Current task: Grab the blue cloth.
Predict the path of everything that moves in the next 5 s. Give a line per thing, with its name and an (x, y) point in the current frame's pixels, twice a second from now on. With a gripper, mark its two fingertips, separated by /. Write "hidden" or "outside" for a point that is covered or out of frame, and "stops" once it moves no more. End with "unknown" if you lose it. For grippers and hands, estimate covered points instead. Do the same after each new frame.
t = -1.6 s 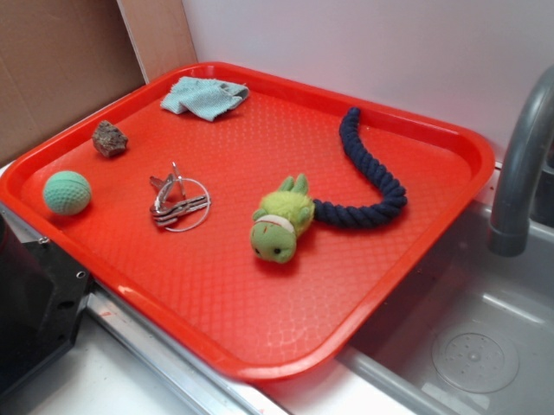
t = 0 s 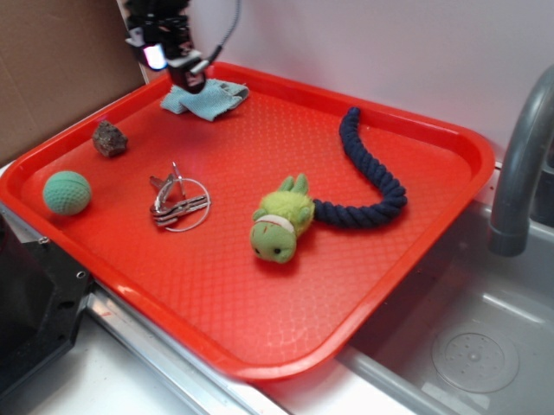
light blue cloth: (204, 98) (204, 98) (205, 99) (197, 104) (183, 112) (168, 119) (141, 55) hidden hidden (121, 3) (126, 4)
robot's right gripper: (166, 66)/(197, 83) (203, 58)/(230, 77) (221, 76)/(243, 94) (223, 95)/(238, 108) (207, 114)/(215, 121) (204, 116)/(209, 121) (175, 47)/(184, 50) outside outside outside outside

